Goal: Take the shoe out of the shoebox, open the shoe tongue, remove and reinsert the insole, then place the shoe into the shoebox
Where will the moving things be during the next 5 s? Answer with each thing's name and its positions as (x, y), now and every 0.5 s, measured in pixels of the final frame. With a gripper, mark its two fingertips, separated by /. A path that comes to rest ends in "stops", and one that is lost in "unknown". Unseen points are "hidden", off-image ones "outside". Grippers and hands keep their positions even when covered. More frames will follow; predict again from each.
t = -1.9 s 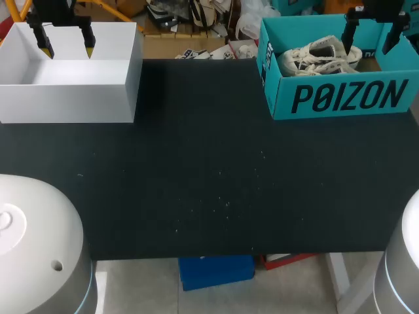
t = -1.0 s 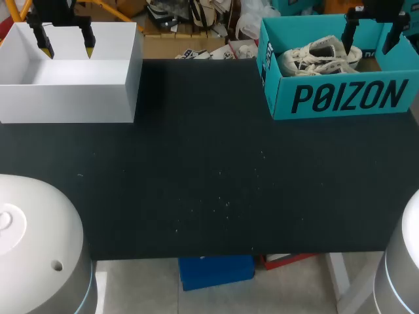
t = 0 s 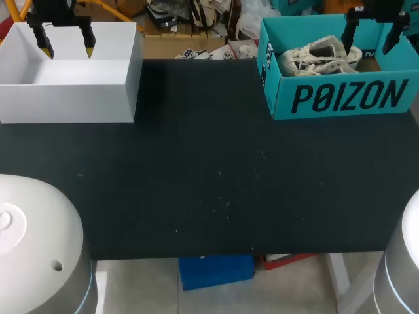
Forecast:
black and white canvas sneaker: (331, 79) (331, 79) (331, 79) (331, 79) (331, 79) (331, 79) (331, 79) (331, 79) (331, 79) (336, 64) (342, 45)
robot's right gripper: (348, 54)/(381, 53) (348, 52)/(375, 43) (351, 55)/(365, 37) (352, 54)/(353, 35) (341, 51)/(342, 41) (337, 62)/(337, 54) (336, 66)/(335, 59) (332, 74)/(332, 68) (330, 81)/(329, 78) (337, 67)/(337, 66) (355, 34)/(355, 34)

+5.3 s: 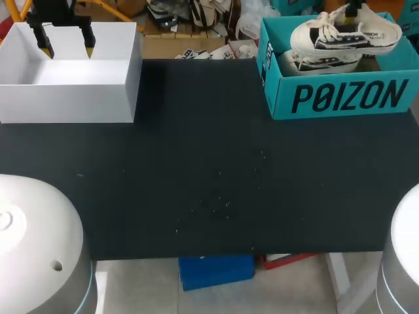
black and white canvas sneaker: (346, 34) (290, 53) (246, 103) (226, 139) (213, 160) (211, 164) stops
robot's right gripper: (349, 23)/(349, 22) (297, 27)/(297, 27) (241, 89)/(241, 89) (224, 135)/(224, 135) (211, 153)/(211, 148) (218, 144)/(218, 118) (245, 141)/(243, 113) (247, 142)/(245, 114) (252, 152)/(251, 123) (253, 165)/(253, 139) (253, 175)/(255, 151)

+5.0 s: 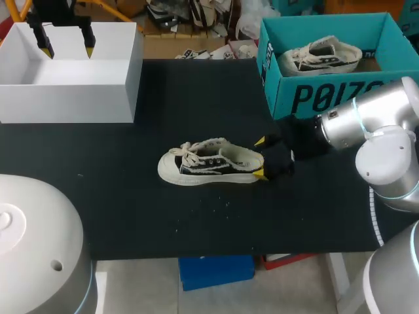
robot's left gripper: (54, 56)/(88, 56) (54, 56)/(88, 56) (54, 56)/(88, 56) (54, 56)/(88, 56) (54, 56)/(88, 56) (52, 55)/(86, 56) (79, 64)/(115, 68) (97, 81)/(134, 85) (103, 83)/(140, 89) (145, 102)/(181, 109) (153, 103)/(188, 111)
robot's right gripper: (253, 175)/(255, 151) (247, 178)/(249, 154) (243, 182)/(246, 158) (244, 181)/(248, 157) (242, 182)/(244, 158) stops

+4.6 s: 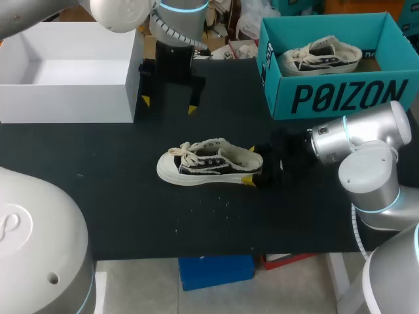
robot's left gripper: (151, 103)/(185, 110) (152, 106)/(187, 112) (174, 130)/(208, 137) (188, 141)/(221, 148) (191, 151)/(223, 158) (194, 154)/(225, 162) (196, 151)/(227, 159) (201, 149)/(231, 157) (211, 154)/(225, 159) (213, 158)/(214, 159) (209, 151)/(210, 152)

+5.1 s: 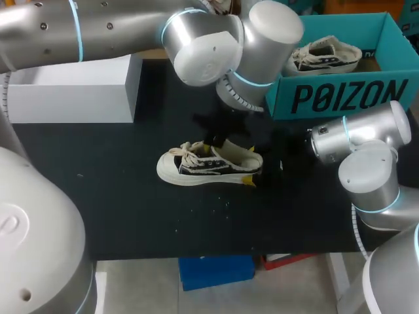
robot's left gripper: (208, 150)/(209, 150) (200, 143)/(201, 144) (191, 140)/(192, 140) (183, 139)/(184, 139) (176, 140)/(177, 140) (159, 148)/(176, 151) (145, 150)/(175, 155) (138, 155)/(165, 159) (134, 159)/(162, 163) (134, 153)/(164, 158) (169, 129)/(180, 134)

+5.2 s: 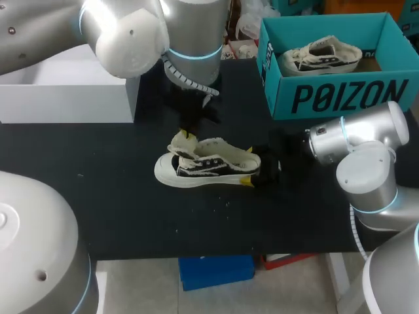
robot's left gripper: (188, 135)/(189, 136) (201, 136)/(201, 136) (208, 132)/(208, 132) (205, 135)/(205, 135) (209, 146)/(209, 146) (216, 155)/(216, 155) (218, 155)/(218, 155) (218, 158)/(218, 158) (219, 168)/(219, 168) (219, 176)/(219, 176) (220, 177)/(220, 179)

